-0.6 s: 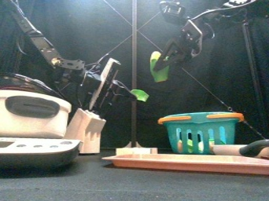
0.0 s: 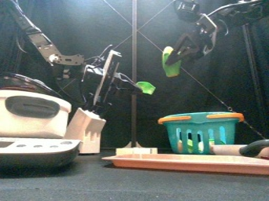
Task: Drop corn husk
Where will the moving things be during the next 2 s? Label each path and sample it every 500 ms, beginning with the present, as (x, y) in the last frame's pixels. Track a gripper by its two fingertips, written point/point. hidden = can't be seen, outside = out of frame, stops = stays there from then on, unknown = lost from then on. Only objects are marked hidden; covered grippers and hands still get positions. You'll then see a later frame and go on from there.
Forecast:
green corn husk piece: (145, 88) (146, 78) (127, 99) (107, 120) (92, 136)
yellow toy corn in green husk: (171, 62) (174, 66) (172, 74) (169, 82) (168, 88)
left gripper: (142, 90)/(140, 93) (141, 80)/(140, 83) (123, 99)/(121, 103) (104, 119)/(101, 123) (90, 134)/(86, 138)
right gripper: (166, 63)/(173, 64) (170, 67)/(177, 67) (168, 75)/(174, 75) (166, 83)/(172, 83) (164, 90)/(170, 89)

